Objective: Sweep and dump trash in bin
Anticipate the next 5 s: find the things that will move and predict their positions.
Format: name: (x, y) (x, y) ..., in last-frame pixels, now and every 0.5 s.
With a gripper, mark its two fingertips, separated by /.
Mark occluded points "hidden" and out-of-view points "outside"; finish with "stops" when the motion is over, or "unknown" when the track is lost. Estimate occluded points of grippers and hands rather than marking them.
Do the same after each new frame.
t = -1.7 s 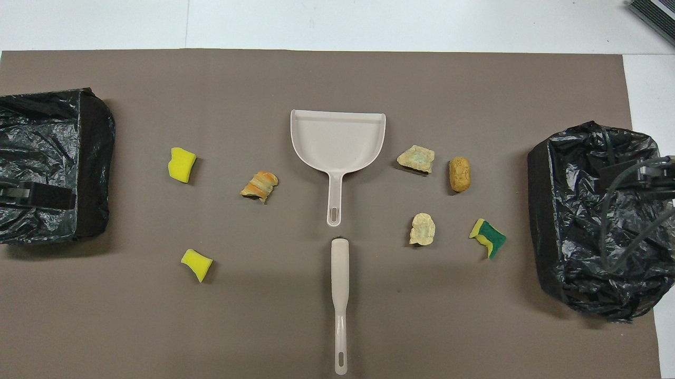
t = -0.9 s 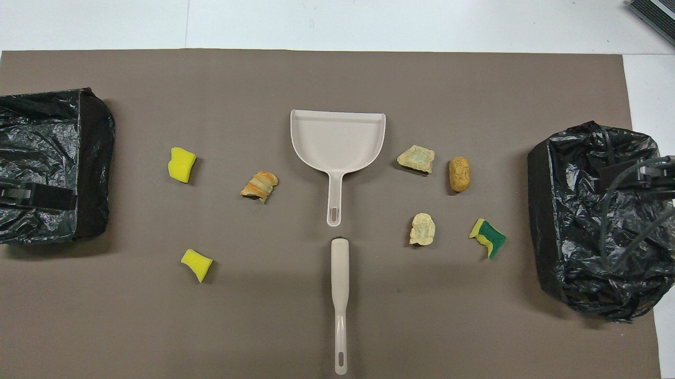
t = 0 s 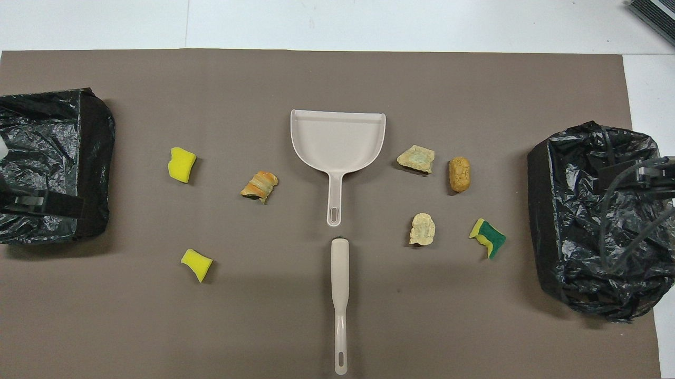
beige dustpan: (337, 151) (337, 151) (337, 151) (337, 151) (337, 151) (347, 142) (362, 129) (397, 137) (438, 153) (400, 185) (356, 212)
beige hand brush: (340, 302) (340, 302) (340, 302) (340, 302) (340, 302) (340, 302) (341, 302) (328, 284) (285, 256) (219, 214) (160, 186)
robot's left gripper: (99, 211)/(40, 205) (195, 220)/(146, 207) (273, 275)/(229, 263) (326, 318)/(285, 308) (345, 337)/(306, 324) (355, 339)/(316, 326) (350, 335)/(335, 330) (344, 335)/(333, 331) (294, 291)/(282, 291) (220, 241)/(207, 241) (159, 219)/(146, 219)
robot's right gripper: (656, 190)/(597, 185) (579, 181)/(527, 170) (440, 162)/(398, 146) (368, 182)/(328, 170) (351, 190)/(314, 184) (342, 190)/(329, 188) (373, 172)/(358, 172) (473, 152)/(460, 160) (498, 162)/(494, 176) (454, 182)/(454, 197) (405, 208)/(404, 222)

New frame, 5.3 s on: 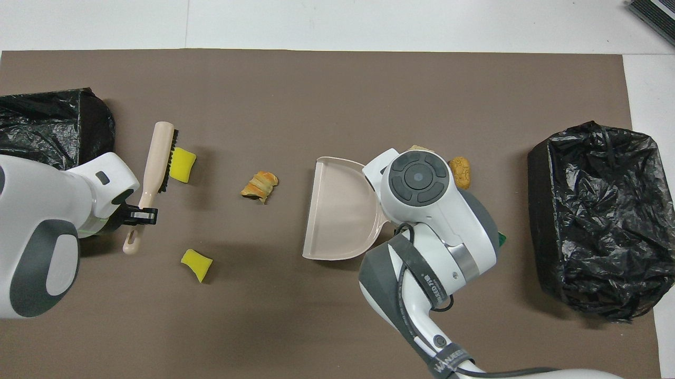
beige dustpan: (351, 211) (340, 215) stops
beige hand brush: (151, 184) (157, 177) (151, 171) (219, 198) (271, 224) (293, 236) (226, 237) (184, 248) (167, 274) (219, 281) (270, 272)
yellow sponge piece: (181, 164) (181, 164) (181, 164) (243, 192) (295, 221) (324, 236) stops
yellow sponge piece: (196, 264) (196, 264) (196, 264) (196, 264) hidden (196, 264) hidden hidden (196, 264) (231, 254) (281, 242)
orange striped croissant piece: (259, 186) (259, 186) (259, 186) (275, 189) (311, 198) (334, 206) stops
robot's left gripper: (147, 213)/(135, 212) (146, 200)/(135, 199) (163, 205)/(152, 204) (212, 225)/(201, 222) (280, 262)/(270, 258) (293, 265)/(281, 264) (234, 267)/(221, 270) (201, 275)/(190, 283) (201, 310)/(190, 319) (242, 309)/(231, 315) (295, 298)/(284, 302)

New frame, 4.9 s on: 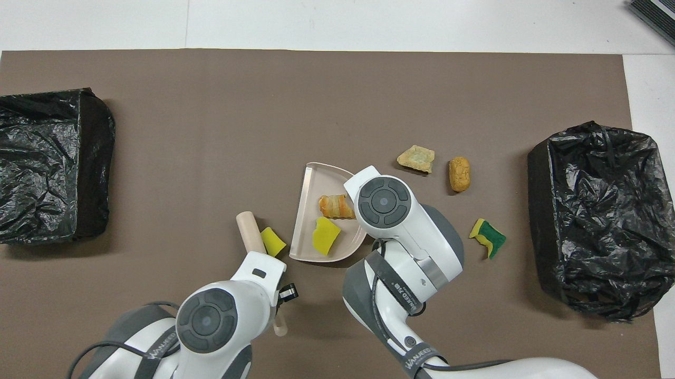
beige dustpan: (336, 215) (336, 215) (336, 215) (351, 209) (402, 193) (531, 176) (636, 191) (639, 192) (646, 195) (632, 190) (522, 160)
beige hand brush: (262, 272) (308, 275) (307, 271) (281, 260) (280, 267) (321, 302) (331, 315) stops
yellow sponge piece: (325, 236) (338, 231) (340, 230) (354, 223) (404, 209) (533, 194) (633, 202) (605, 201) (573, 207) stops
yellow sponge piece: (272, 242) (322, 243) (325, 243) (337, 238) (384, 224) (509, 211) (615, 225) (597, 226) (574, 234) (575, 235) hidden
orange striped croissant piece: (335, 206) (335, 205) (336, 204) (350, 197) (400, 181) (525, 163) (619, 174) (595, 176) (570, 179) (571, 180) hidden
robot's left gripper: (282, 296)/(271, 301) (325, 302)/(314, 305) (303, 290)/(292, 293) (281, 282)/(270, 286) (297, 299)/(285, 302) (336, 339)/(324, 340) (343, 346)/(332, 347) (347, 336)/(320, 341) (302, 278)/(260, 288) (237, 252)/(190, 254) (168, 234)/(116, 229)
robot's right gripper: (386, 216)/(383, 229) (386, 216)/(383, 229) (386, 216)/(383, 229) (403, 209)/(401, 223) (461, 192)/(458, 207) (603, 178)/(602, 195) outside outside outside outside (530, 175)/(521, 189)

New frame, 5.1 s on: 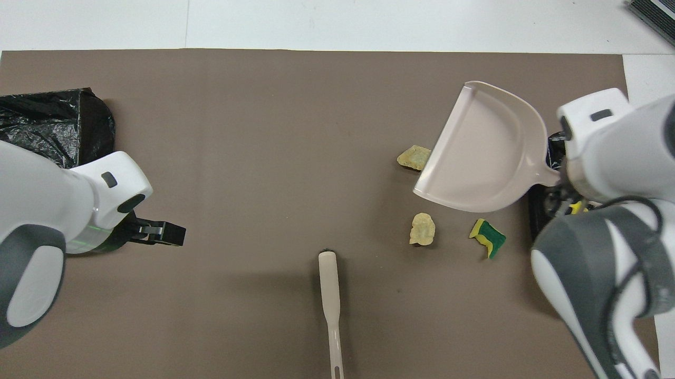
beige dustpan: (494, 153) (352, 137) (311, 156) (314, 157) (325, 156) stops
robot's left gripper: (153, 228)/(99, 223) (105, 201)/(47, 198) (103, 201)/(45, 197) (91, 201)/(30, 196) (90, 194)/(30, 190) (126, 184)/(71, 179) (194, 187)/(146, 179) (278, 182)/(235, 179) (337, 199)/(296, 198) (355, 209)/(320, 212) (345, 203)/(321, 205)
robot's right gripper: (490, 175)/(479, 187) (374, 179)/(360, 183) (318, 202)/(304, 202) (321, 202)/(308, 201) (332, 195)/(319, 194) (347, 186)/(308, 187) (361, 252)/(314, 254) (351, 355)/(308, 359) (354, 364)/(313, 368) (341, 362)/(322, 364) (343, 358)/(332, 360)

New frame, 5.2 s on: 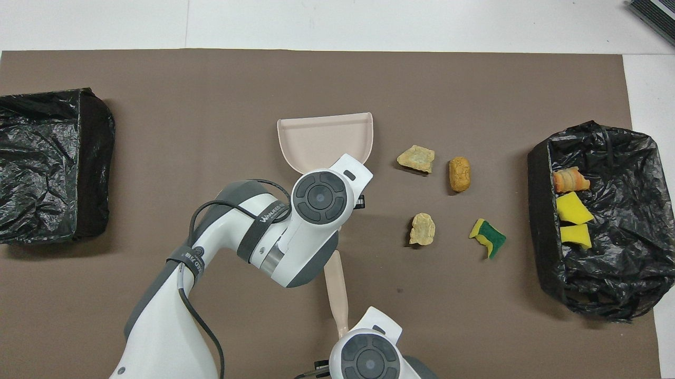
beige dustpan: (327, 154) (305, 139) (289, 143) (288, 161) (303, 188) (327, 214) (327, 210) (321, 202) (308, 194) (304, 196) (324, 215)
beige hand brush: (340, 314) (389, 320) (451, 286) (507, 224) (485, 196) (427, 197) (389, 205) (380, 210) (445, 216) (494, 242) (483, 252)
pale angular bread chunk: (417, 159) (417, 159) (417, 159) (417, 159) (417, 159) (384, 155) (362, 147) (352, 138) (360, 130) stops
brown oval nugget: (459, 174) (459, 174) (459, 174) (459, 174) (448, 175) (403, 184) (350, 195) (311, 200) (306, 189) (301, 189) (322, 208)
robot's left gripper: (339, 204)/(327, 205) (300, 187)/(287, 186) (256, 192)/(245, 184) (236, 192)/(230, 180) (235, 202)/(233, 189) (268, 225)/(267, 212) (271, 234)/(269, 221) (266, 223)/(262, 210) (252, 217)/(248, 205) (247, 217)/(244, 205) (270, 237)/(268, 224)
robot's right gripper: (352, 361)/(341, 363) outside (469, 339)/(455, 341) (532, 263)/(519, 266) (516, 223)/(505, 227) (444, 233)/(434, 237) (407, 242)/(398, 246) (381, 255)/(371, 259) (470, 258)/(458, 262) (516, 285)/(504, 287) (511, 297)/(499, 298)

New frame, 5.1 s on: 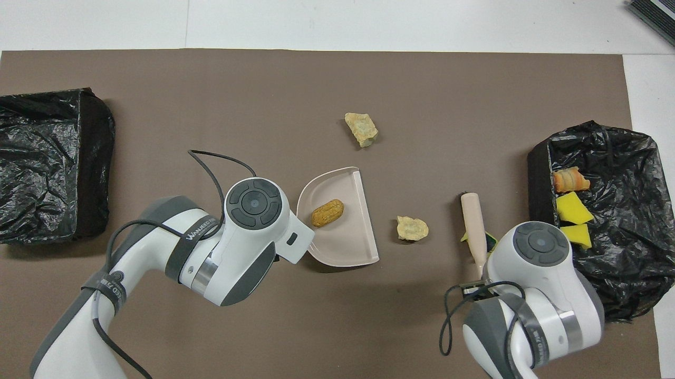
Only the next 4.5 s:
beige dustpan: (329, 220) (327, 222) (327, 222) (327, 222) (325, 220) (305, 189) (301, 181) (298, 177) (299, 177) (303, 180)
beige hand brush: (480, 255) (398, 245) (369, 234) (414, 210) (430, 162) (417, 154) (417, 140) (415, 128) (379, 156) (350, 183)
pale angular bread chunk: (361, 128) (361, 128) (361, 128) (361, 128) (361, 128) (361, 128) (361, 128) (359, 130) (341, 146) (318, 170)
brown oval nugget: (327, 213) (323, 214) (319, 214) (319, 214) (317, 212) (296, 182) (291, 175) stops
pale oval croissant piece: (411, 228) (361, 228) (327, 242) (321, 245) (319, 244) (303, 213) (301, 204) stops
green and yellow sponge piece: (480, 241) (399, 235) (350, 228) (345, 226) (344, 224) (324, 190) (318, 181) (315, 177) (315, 179) (314, 187)
robot's left gripper: (270, 238)/(268, 225) (269, 241)/(267, 228) (268, 241)/(266, 229) (268, 241)/(266, 229) (267, 241)/(265, 228) (246, 218)/(241, 206) (249, 215)/(242, 204) (250, 215)/(242, 205) (251, 216)/(244, 205) (253, 213)/(248, 202)
robot's right gripper: (490, 296)/(478, 298) (402, 292)/(392, 293) (367, 281)/(356, 282) (436, 251)/(425, 256) (463, 186)/(455, 195) (448, 176)/(441, 184) (441, 173)/(434, 181) (445, 149)/(438, 157) (403, 181)/(396, 188) (371, 217)/(362, 223)

